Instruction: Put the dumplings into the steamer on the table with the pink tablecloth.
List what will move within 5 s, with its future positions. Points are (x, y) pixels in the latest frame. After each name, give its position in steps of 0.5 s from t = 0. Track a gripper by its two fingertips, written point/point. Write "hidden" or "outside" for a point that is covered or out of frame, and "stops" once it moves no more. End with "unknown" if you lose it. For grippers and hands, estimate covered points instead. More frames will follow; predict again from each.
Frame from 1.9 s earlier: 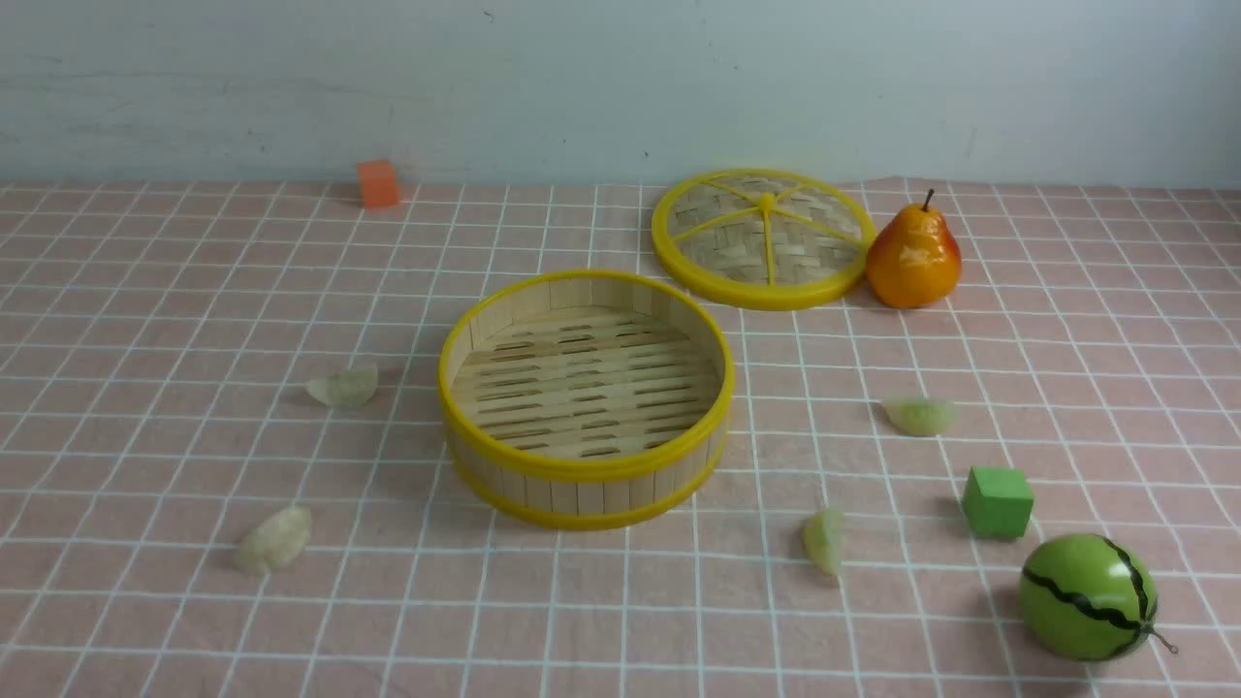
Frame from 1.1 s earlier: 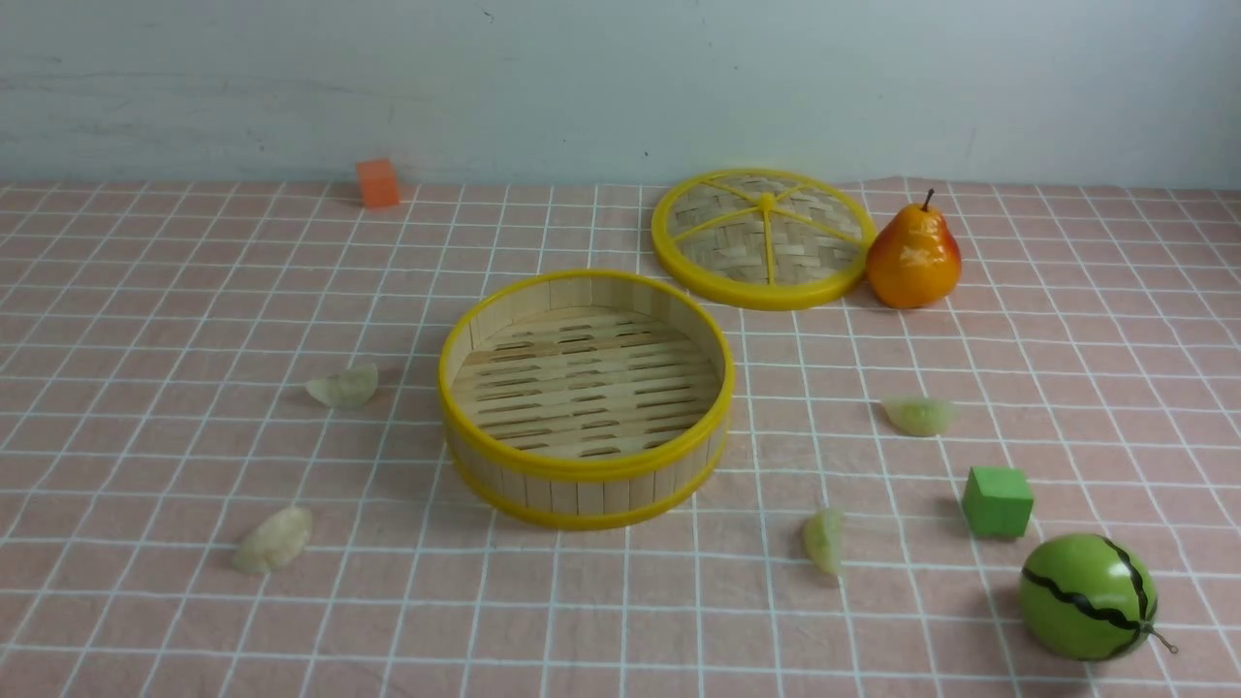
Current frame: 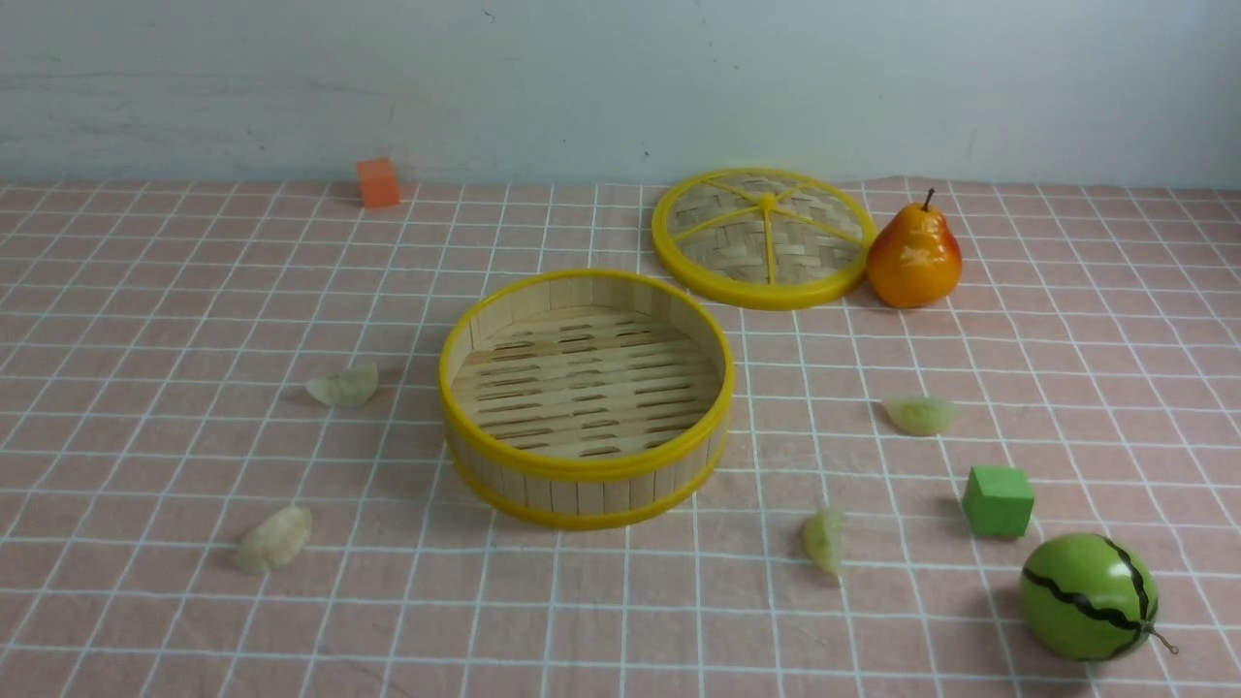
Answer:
white dumpling: (343, 388) (343, 388) (343, 388) (343, 388) (343, 390) (343, 392) (345, 394) (368, 389) (467, 340) (529, 358) (541, 353)
robot's left gripper: outside (30, 338)/(73, 323) (215, 418)/(227, 413) (315, 421)/(316, 421) (321, 352)/(388, 332) (288, 380)/(354, 360) (305, 400)/(361, 381) (338, 400)/(375, 392) (376, 287)/(416, 280) (518, 353)/(554, 354) (411, 152)/(486, 152)
robot's right gripper: outside outside (1203, 624)/(1206, 623) (976, 601)/(979, 600) (956, 603)/(959, 601) (945, 605)/(949, 602) (925, 619)/(929, 616) (923, 616)/(928, 613) (916, 612)/(922, 608) (905, 606)/(912, 602) (902, 606)/(910, 602)

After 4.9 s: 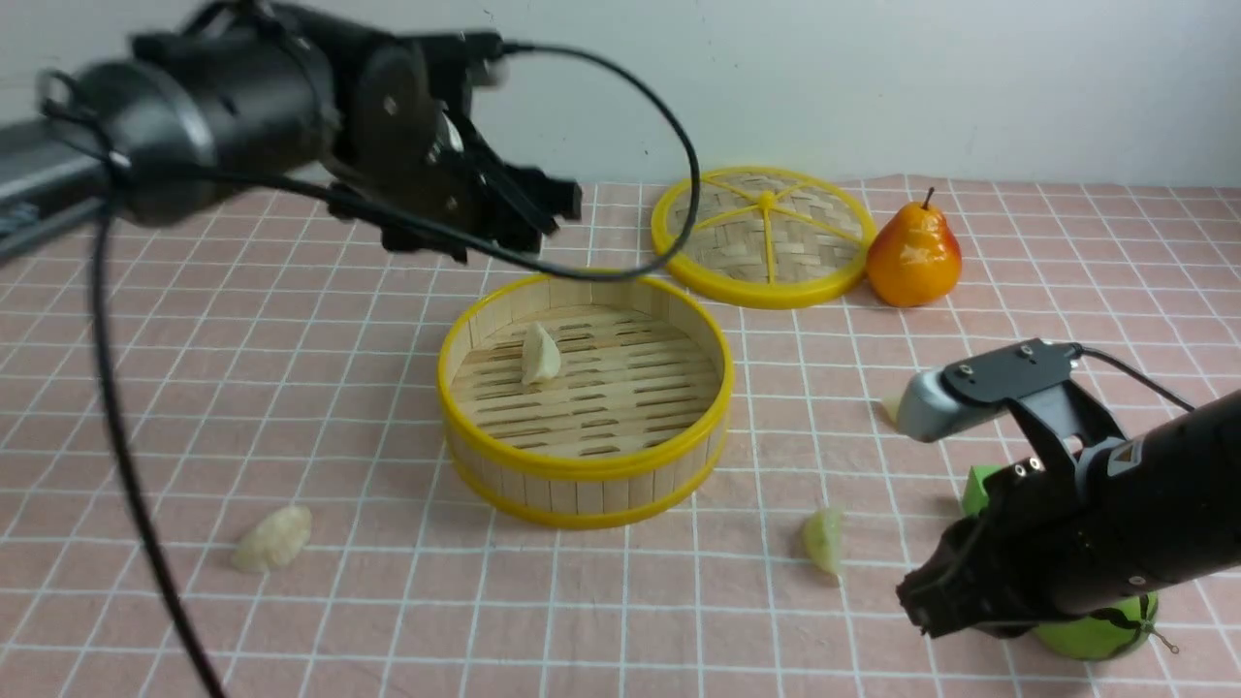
white dumpling: (273, 539) (273, 539) (273, 539) (273, 539) (270, 539) (270, 539) (272, 537) (282, 535) (317, 522) (421, 471) (525, 421)
robot's left gripper: (468, 238)/(536, 239) (122, 290)/(204, 280) (157, 489)/(213, 492) (223, 499)/(268, 501) (248, 522)/(290, 528) (259, 522)/(292, 525) (254, 518)/(315, 521) (270, 517)/(333, 519) (286, 492)/(334, 489) (494, 308)/(541, 312) (522, 399)/(570, 410)
robot's right gripper: (903, 606)/(911, 602) (893, 611)/(901, 607) (883, 616)/(894, 612) (869, 630)/(879, 625) (857, 627)/(869, 622) (837, 628)/(848, 623) (835, 628)/(846, 622) (827, 627)/(839, 621) (825, 632)/(837, 625) (823, 614)/(836, 606) (821, 619)/(835, 611)

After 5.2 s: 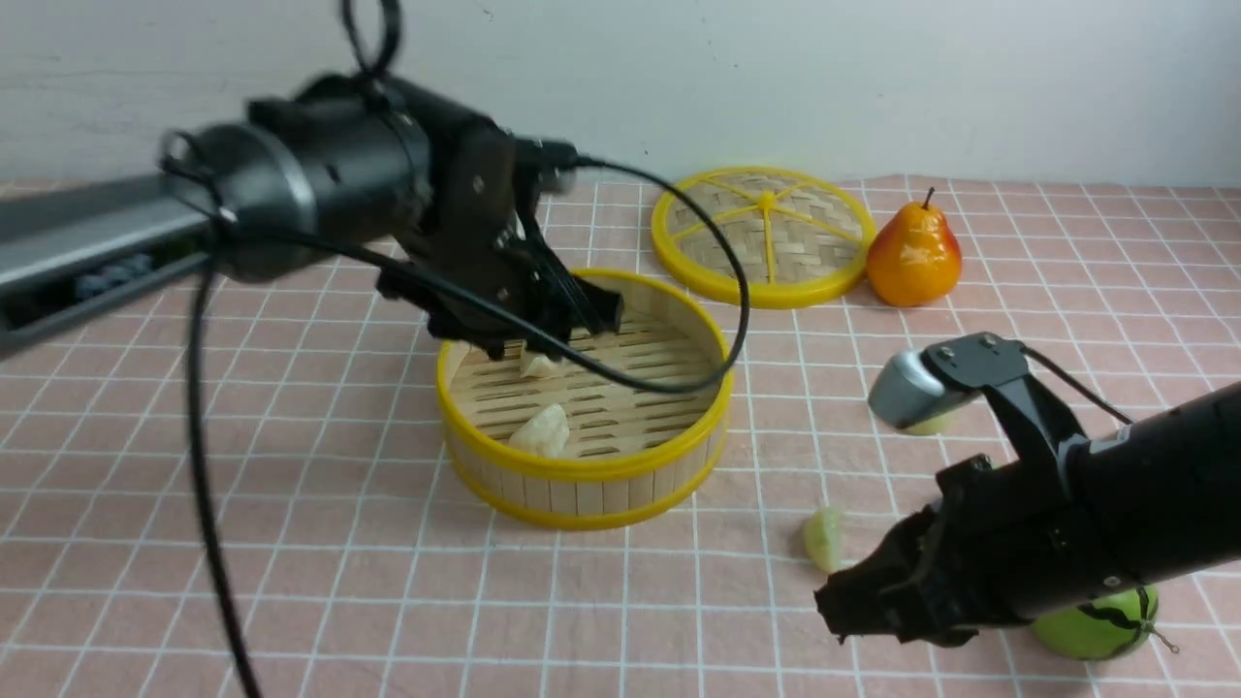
pale green dumpling: (919, 415) hidden (919, 418) (919, 425) (902, 406) (793, 313) (630, 342) stops
pale green dumpling: (824, 541) (824, 541) (824, 541) (824, 541) (824, 541) (824, 541) (824, 541) (824, 541) (824, 542) (821, 531) (751, 472)
robot's left gripper: (508, 349)/(564, 359) (254, 165)/(254, 165) (86, 534)/(86, 534) (153, 492)/(153, 492) (152, 491)/(152, 491) (159, 483)/(159, 483) (155, 483)/(156, 483) (151, 498)/(154, 498) (175, 493)/(180, 494) stops
robot's right gripper: (821, 616)/(835, 607) (829, 606)/(845, 596) (848, 362)/(905, 342) (884, 378)/(939, 357) (877, 441)/(899, 428) (715, 246)/(739, 239) (598, 332)/(631, 323) (644, 218)/(710, 196) (808, 570)/(868, 543) (774, 567)/(820, 553) (699, 382)/(725, 372)

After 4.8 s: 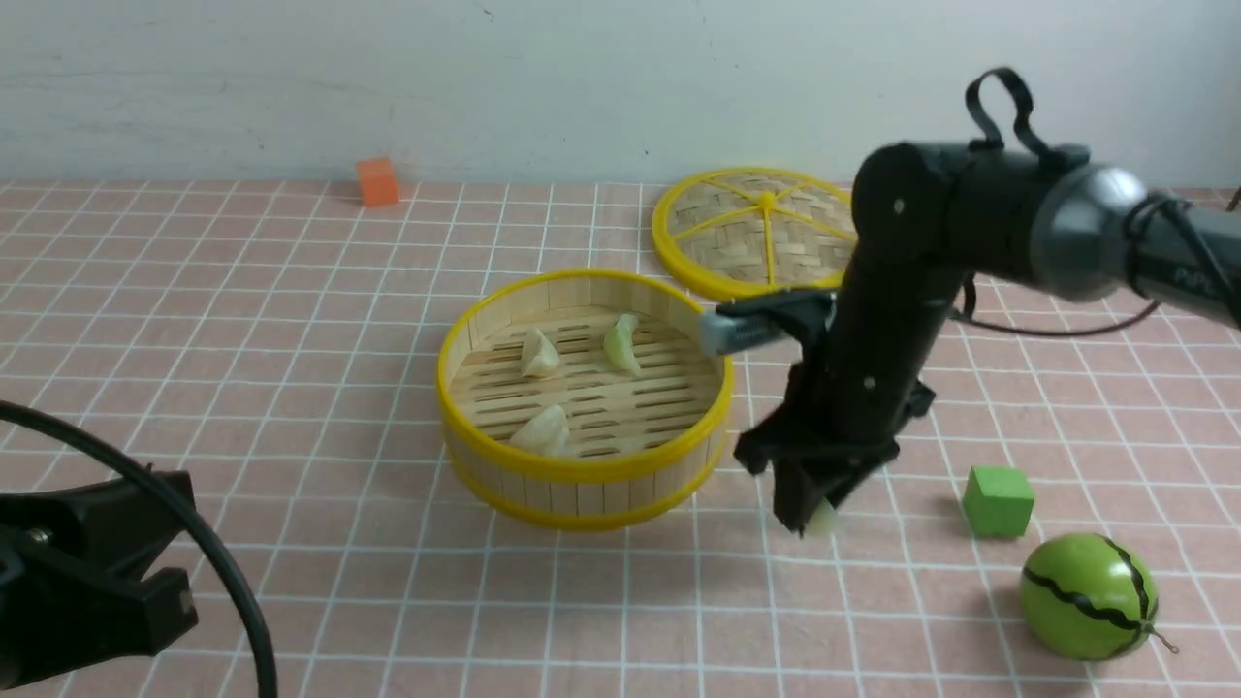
pale green dumpling: (816, 510) (653, 416) (619, 410) stops
robot's left gripper: (169, 494)/(180, 495) (166, 491)/(177, 492) (159, 497)/(173, 498) outside outside outside outside outside outside outside outside
robot's right gripper: (785, 528)/(810, 518) (584, 349)/(607, 336) (594, 409)/(643, 378) (659, 186)/(675, 177) (968, 207)/(968, 207) (1235, 505)/(1236, 504) outside outside outside stops

